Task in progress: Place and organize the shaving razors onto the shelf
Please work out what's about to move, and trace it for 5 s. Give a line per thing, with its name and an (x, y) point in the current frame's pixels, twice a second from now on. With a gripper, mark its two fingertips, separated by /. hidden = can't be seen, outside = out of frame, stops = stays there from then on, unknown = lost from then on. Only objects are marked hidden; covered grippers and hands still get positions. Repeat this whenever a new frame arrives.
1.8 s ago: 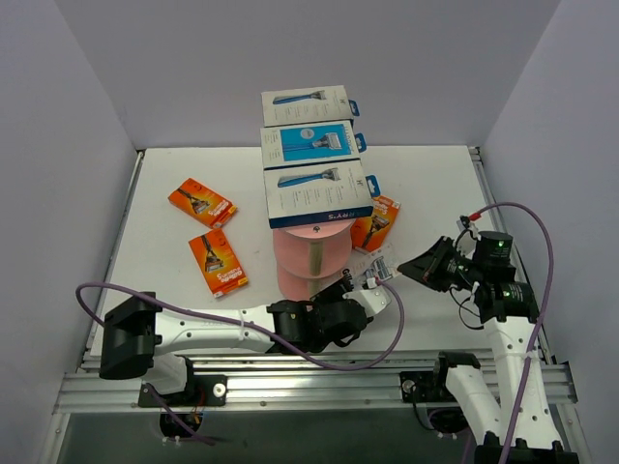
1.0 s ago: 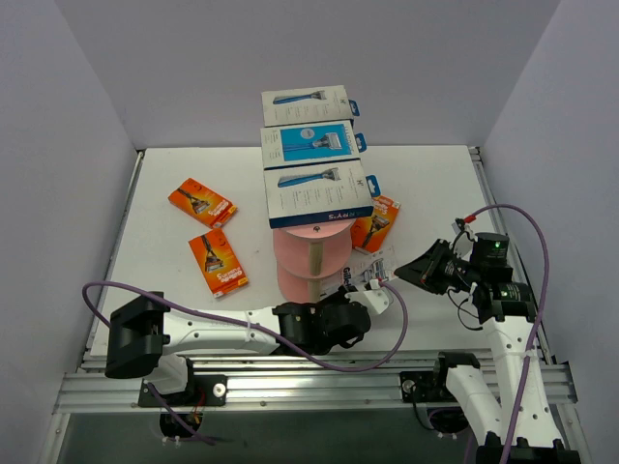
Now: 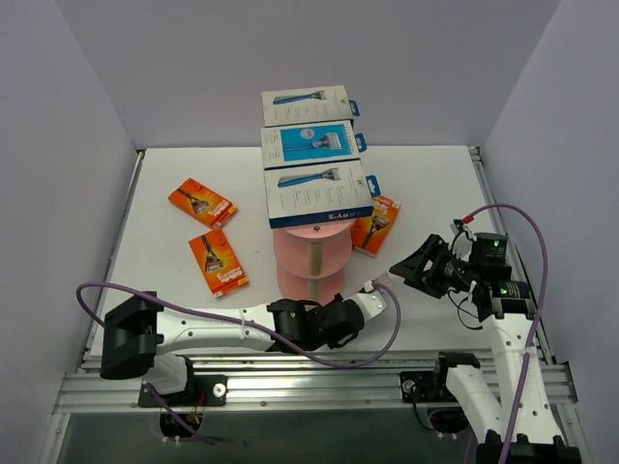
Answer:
clear and blue razor blister pack: (356, 298) (356, 306) (347, 320) (340, 325) (343, 342) (341, 338) (338, 339) (335, 335) (333, 329) (335, 326) (345, 315)
robot's left gripper: (340, 320)/(340, 320) (339, 322)/(339, 322) (325, 340)/(325, 340) (311, 344)/(311, 344) (311, 357)/(311, 357) (308, 353)/(308, 353) (304, 350)/(304, 350) (304, 338)/(304, 338) (299, 319)/(299, 319) (298, 302)/(299, 310) (275, 282)/(283, 302)
robot's right gripper: (391, 269)/(404, 279) (398, 252)/(413, 253) (388, 269)/(397, 252) (382, 292)/(386, 269) (379, 305)/(380, 281) (375, 320)/(372, 297) (374, 328)/(369, 305) (369, 331)/(365, 312) (364, 327)/(362, 319) (362, 320)/(362, 315) (363, 310)/(364, 305)

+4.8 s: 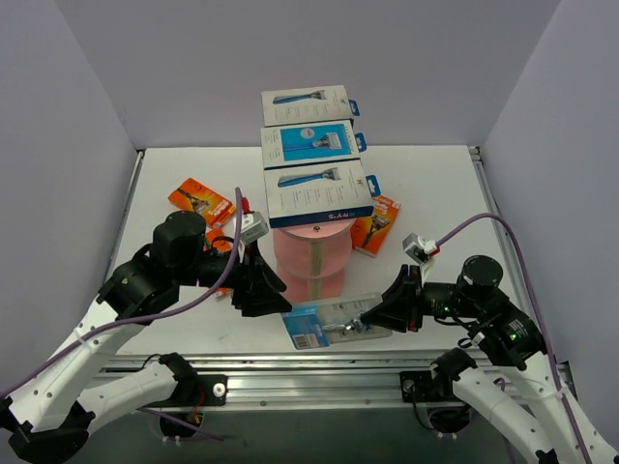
clear and blue razor blister pack: (337, 322) (364, 300) (391, 278) (411, 243) (418, 217) (404, 209) (391, 214) (378, 219) (359, 226) (338, 233) (324, 235)
robot's left gripper: (286, 288)/(292, 306) (253, 270)/(267, 290) (239, 262)/(260, 274) (220, 251)/(243, 252) (220, 239)/(243, 240) (214, 241)/(238, 243) stops
robot's right gripper: (361, 316)/(361, 311) (374, 301)/(377, 297) (402, 278)/(407, 276) (409, 245)/(416, 245) (447, 210)/(452, 213) (424, 206)/(427, 208) (413, 210)/(415, 212) (401, 214)/(403, 215) (384, 218)/(385, 219) (360, 221)/(362, 222) (344, 224)/(346, 225)

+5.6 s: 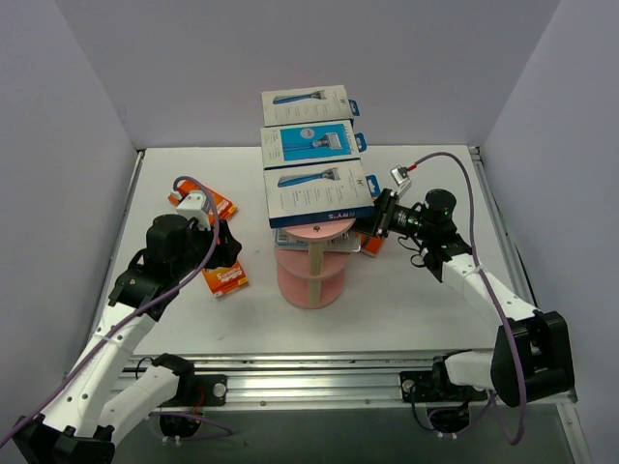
robot's right gripper: (340, 222)/(342, 223) (337, 223)/(339, 225) (339, 228)/(340, 229) (343, 231)/(345, 234) (346, 229)/(351, 234) (353, 229)/(361, 235) (360, 229)/(364, 232) (360, 230)/(364, 232) (359, 228)/(362, 230) (354, 224)/(356, 226) (352, 220)/(355, 222)

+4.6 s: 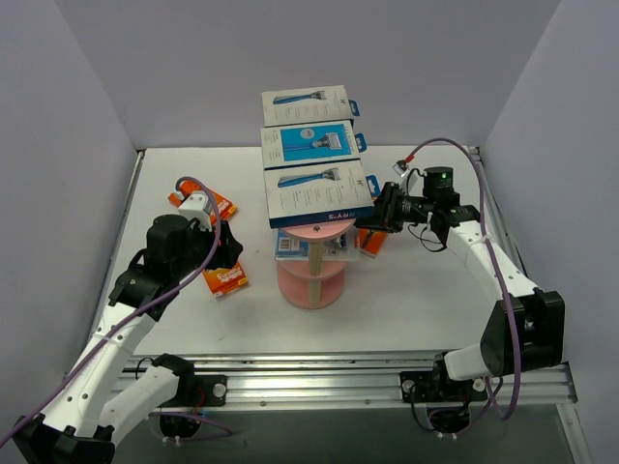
robot's left gripper: (218, 243)/(241, 246) (219, 243)/(241, 246) (219, 243)/(242, 246) (219, 243)/(242, 246) (219, 244)/(242, 246) (219, 244)/(242, 246) (220, 244)/(242, 246) (220, 244)/(243, 247) (220, 244)/(243, 247) (213, 244)/(240, 246) (205, 246)/(237, 247)
robot's right gripper: (353, 222)/(355, 224) (353, 219)/(356, 221) (364, 222)/(367, 224) (366, 228)/(369, 229) (360, 232)/(362, 233) (354, 230)/(357, 231) (353, 229)/(355, 230) (352, 227)/(354, 228) (374, 221)/(378, 223) (392, 234)/(402, 241) (394, 242)/(403, 251)

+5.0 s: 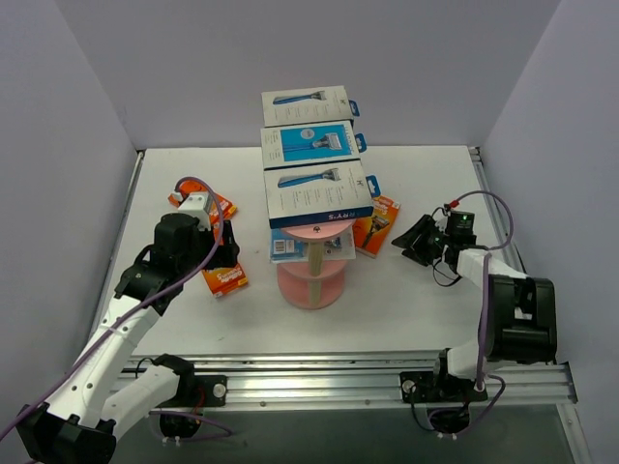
orange razor box: (373, 224) (373, 224) (373, 224) (372, 226) (375, 229) (384, 239) (388, 250) (387, 257) stops
robot's right gripper: (394, 242)/(403, 251) (401, 214)/(409, 224) (397, 197)/(406, 207) (388, 199)/(393, 204) (393, 205)/(395, 208) (419, 209)/(421, 211) (420, 233)/(430, 241) (421, 232)/(432, 241) (414, 230)/(423, 238) (411, 232)/(418, 237) (408, 237)/(414, 242)

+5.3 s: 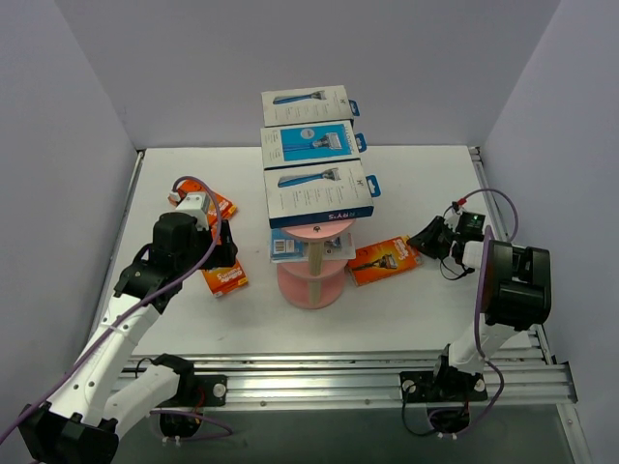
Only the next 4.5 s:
robot's right gripper: (408, 242)/(412, 245) (409, 243)/(411, 245) (413, 245)/(415, 247) (414, 247)/(415, 249) (411, 246)/(412, 248) (413, 241)/(414, 243) (413, 236)/(414, 238) (408, 249)/(411, 251) (408, 257)/(415, 264) (409, 260)/(417, 266)

